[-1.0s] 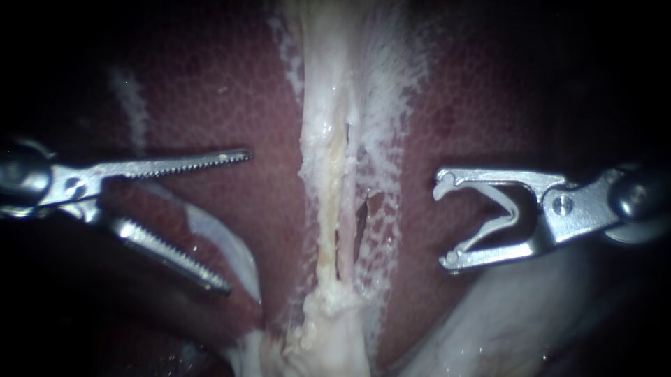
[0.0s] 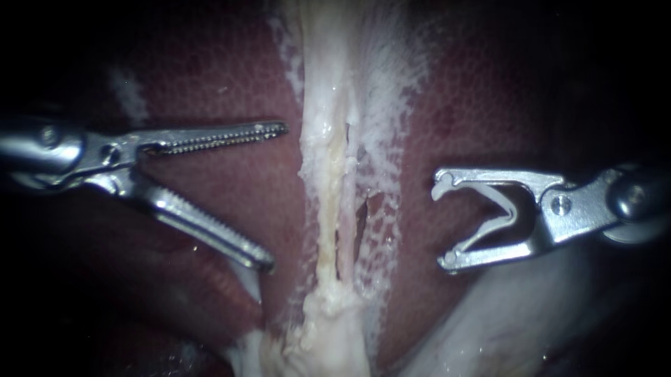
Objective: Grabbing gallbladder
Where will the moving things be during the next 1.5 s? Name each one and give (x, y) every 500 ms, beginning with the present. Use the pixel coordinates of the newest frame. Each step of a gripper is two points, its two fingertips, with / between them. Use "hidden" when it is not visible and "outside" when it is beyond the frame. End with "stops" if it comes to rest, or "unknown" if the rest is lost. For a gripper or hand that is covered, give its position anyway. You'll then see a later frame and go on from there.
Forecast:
left gripper: (287, 128)/(272, 265) (301, 116)/(294, 240) (316, 134)/(320, 217) (316, 150)/(317, 163)

